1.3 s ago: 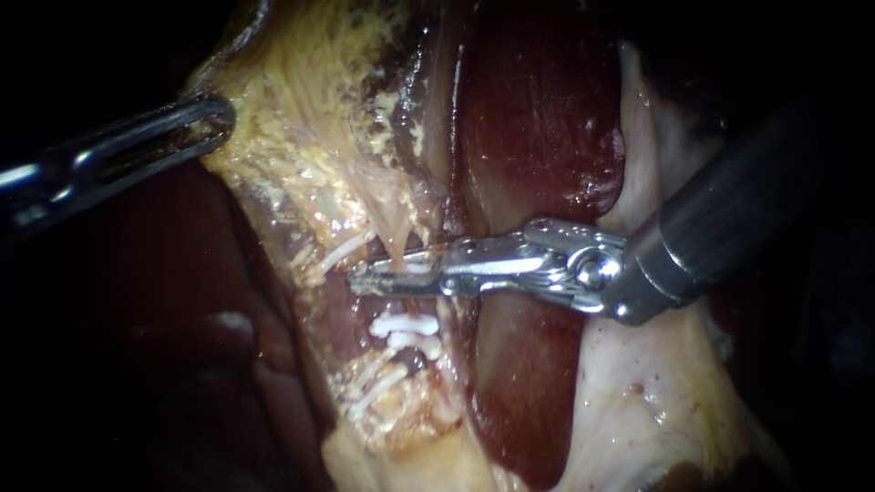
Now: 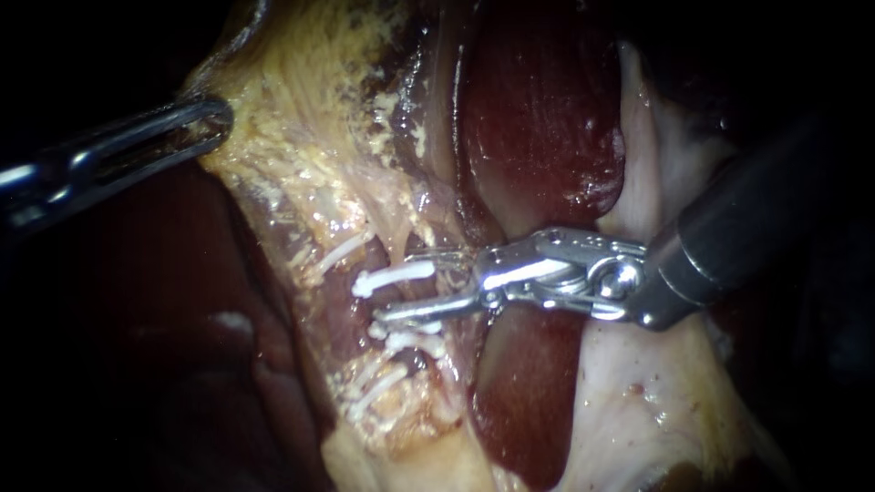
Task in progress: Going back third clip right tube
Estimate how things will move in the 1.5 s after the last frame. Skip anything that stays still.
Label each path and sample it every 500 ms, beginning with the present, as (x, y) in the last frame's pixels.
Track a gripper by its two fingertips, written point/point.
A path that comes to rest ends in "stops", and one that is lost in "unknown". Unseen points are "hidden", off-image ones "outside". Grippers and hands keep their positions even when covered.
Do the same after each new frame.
white surgical clip: (394, 276) (394, 276) (397, 275) (418, 273)
yellowish gallbladder tissue: (332, 120) (332, 120) (336, 120) (367, 120)
left gripper: (226, 108)/(230, 127) (227, 108)/(231, 127) (236, 110)/(239, 129) (304, 115)/(307, 133)
right gripper: (388, 260)/(375, 316) (420, 257)/(414, 327) (489, 234)/(491, 318) (522, 225)/(529, 314)

